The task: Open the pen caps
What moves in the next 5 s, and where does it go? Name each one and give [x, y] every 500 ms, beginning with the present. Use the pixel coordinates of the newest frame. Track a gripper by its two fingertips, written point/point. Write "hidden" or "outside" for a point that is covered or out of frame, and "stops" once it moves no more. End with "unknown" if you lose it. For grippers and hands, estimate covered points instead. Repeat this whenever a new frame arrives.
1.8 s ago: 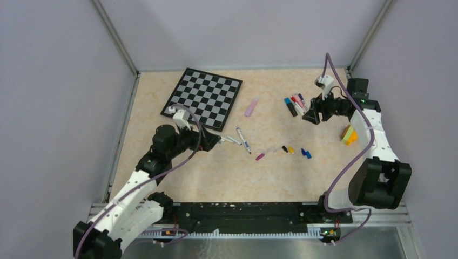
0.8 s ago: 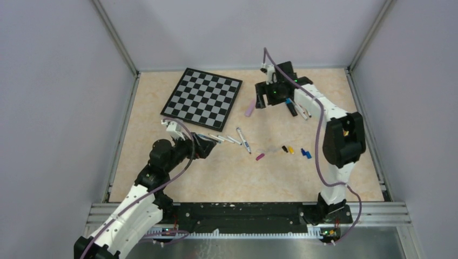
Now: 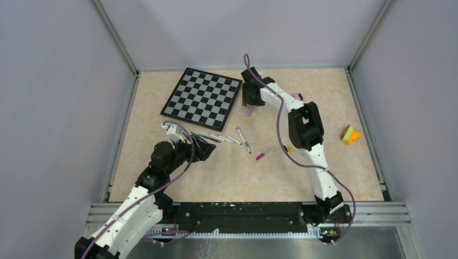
pink highlighter body: [252, 107] [252, 107] [253, 109] [257, 115] [260, 123] [263, 130] [264, 130] [263, 132] [261, 136] [260, 141] [261, 145]
pink highlighter cap: [248, 112] [251, 113] [255, 116] [261, 122] [266, 130] [271, 137] [272, 138] [271, 139] [267, 142] [264, 146] [265, 150]
robot's left gripper: [200, 146]/[214, 145] [200, 145]/[214, 145] [201, 146]/[214, 145] [209, 145]/[219, 144] [220, 142]/[227, 139] [245, 132]/[255, 129] [257, 126]/[264, 123] [263, 125]/[264, 125] [259, 128]/[260, 129] [258, 133]/[259, 134] [263, 140]/[263, 141]
robot's right gripper: [246, 106]/[257, 106] [249, 108]/[254, 108] [252, 113]/[256, 112] [255, 120]/[258, 118] [261, 124]/[262, 121] [263, 133]/[265, 130] [264, 134]/[265, 130] [264, 133]/[265, 130] [264, 146]/[268, 131] [266, 155]/[265, 141] [263, 160]/[261, 147]

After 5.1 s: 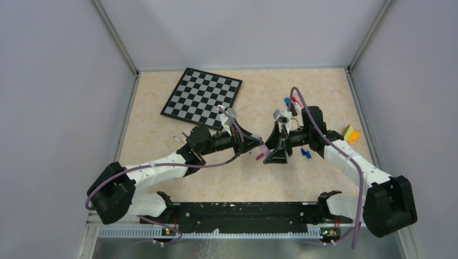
pink highlighter body: [261, 146] [261, 146] [260, 145] [258, 143] [234, 110] [225, 133] [224, 141] [225, 142] [227, 144] [237, 144] [250, 139]
pink highlighter cap: [265, 151] [265, 151] [264, 150] [263, 149] [266, 153] [301, 134] hidden [316, 149] stops
robot's left gripper: [263, 140]/[263, 141] [263, 140]/[263, 141] [263, 141]/[264, 142] [260, 137]/[261, 139] [233, 105]/[234, 106] [225, 128]/[226, 129] [222, 137]/[223, 137] [223, 137]/[224, 138] [225, 138]/[226, 139] [233, 141]/[234, 142] [252, 130]/[253, 130]
robot's right gripper: [263, 161]/[260, 150] [262, 160]/[261, 152] [262, 159]/[261, 152] [261, 154]/[261, 152] [262, 159]/[262, 157] [295, 137]/[296, 136] [319, 145]/[321, 144] [315, 149]/[320, 148] [313, 151]/[318, 150] [313, 148]/[319, 147] [313, 146]/[320, 144]

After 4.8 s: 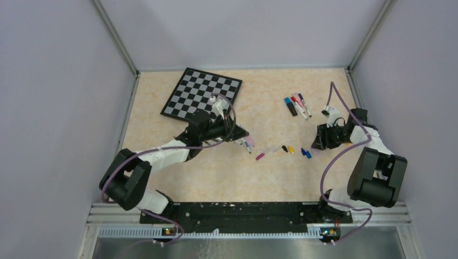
pink highlighter body: [248, 139] [253, 140] [258, 139] stops
robot's left gripper: [247, 133]/[248, 133] [258, 132]/[259, 132] [255, 135]/[257, 134] [251, 131]/[254, 130] [240, 121]/[244, 121] [202, 127]/[218, 131] [198, 136]/[214, 138] [199, 138]/[215, 138] stops
robot's right gripper: [312, 146]/[320, 144] [313, 145]/[321, 143] [314, 145]/[321, 142] [314, 145]/[321, 142] [314, 143]/[322, 140] [307, 134]/[313, 128] [301, 121]/[307, 114] [287, 112]/[294, 107] stops

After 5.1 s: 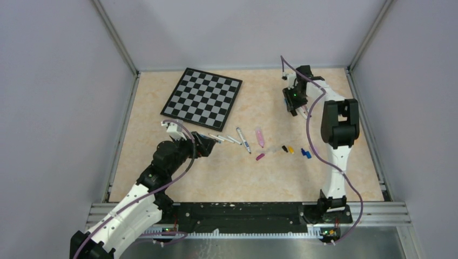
black highlighter with blue tip: [291, 107] [289, 109] [286, 118] [274, 123] [270, 123] [265, 123] [258, 125] [251, 126] [251, 144] [256, 155] [259, 158]
blue highlighter cap: [287, 101] [283, 102] [280, 110] [270, 114] [266, 113] [262, 113] [257, 115] [251, 116] [256, 135] [264, 149] [267, 152]
robot's left gripper: [200, 140]/[215, 139] [201, 140]/[215, 140] [216, 143]/[226, 143] [240, 145]/[250, 148] [258, 133]/[271, 135] [263, 129]/[273, 131] [268, 129]/[270, 129] [253, 132]/[255, 132] [248, 153]/[249, 155] [253, 164]/[253, 166] [255, 166]/[255, 167]
robot's right gripper: [288, 111]/[293, 109] [287, 111]/[291, 109] [284, 121]/[287, 119] [268, 130]/[270, 129] [266, 126]/[267, 125] [266, 125]/[267, 124] [265, 124]/[267, 123] [267, 132]/[270, 127] [278, 153]/[278, 139] [275, 157]/[271, 143] [270, 162]/[266, 151]

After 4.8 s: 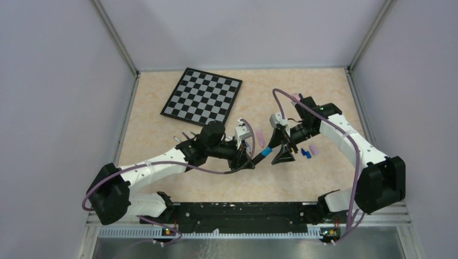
black highlighter with blue tip: [259, 157] [260, 159] [260, 159] [259, 159] [259, 160] [259, 154] [258, 145] [257, 141] [257, 142] [250, 143] [235, 139]
blue highlighter cap: [267, 152] [267, 153] [268, 153] [267, 153] [268, 154] [270, 151] [270, 143] [269, 139] [268, 140] [270, 141] [283, 136]
robot's left gripper: [254, 165]/[255, 167] [255, 166]/[256, 168] [255, 166]/[256, 167] [255, 166]/[256, 167] [252, 160]/[257, 169] [239, 152]/[247, 165] [240, 141]/[246, 146] [251, 139]/[253, 140] [254, 141]/[255, 141] [254, 143]/[254, 143] [226, 134]/[226, 135]
robot's right gripper: [271, 163]/[267, 150] [269, 161]/[265, 151] [267, 159]/[265, 152] [266, 158]/[265, 153] [265, 156]/[265, 154] [269, 152]/[269, 151] [268, 141]/[268, 140] [267, 139]/[267, 139] [266, 142]/[265, 141] [266, 144]/[265, 143] [273, 140]/[273, 140]

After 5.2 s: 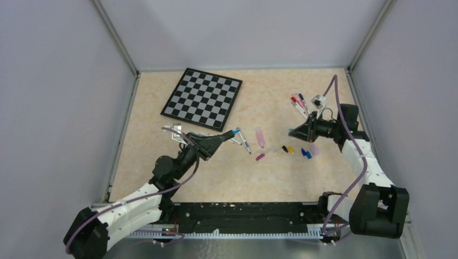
black highlighter with blue tip: [227, 135] [222, 147] [222, 150] [225, 152] [239, 157] [256, 156] [261, 155] [265, 153] stops
blue highlighter cap: [292, 132] hidden hidden [322, 149] stops
robot's left gripper: [224, 135]/[224, 136] [219, 146]/[220, 146] [220, 148]/[221, 148] [222, 150]/[223, 150] [236, 158]/[237, 158] [258, 155]/[258, 155] [265, 154]/[265, 154] [265, 152]/[266, 151] [265, 152]/[265, 151] [264, 152]/[266, 150] [258, 151]/[263, 148]
robot's right gripper: [290, 132]/[291, 132] [323, 144]/[324, 144] [322, 150]/[324, 150] [322, 147]/[327, 146] [314, 135]/[318, 128] [276, 156]/[273, 141] [270, 161]/[267, 146] [267, 159]/[265, 151] stops

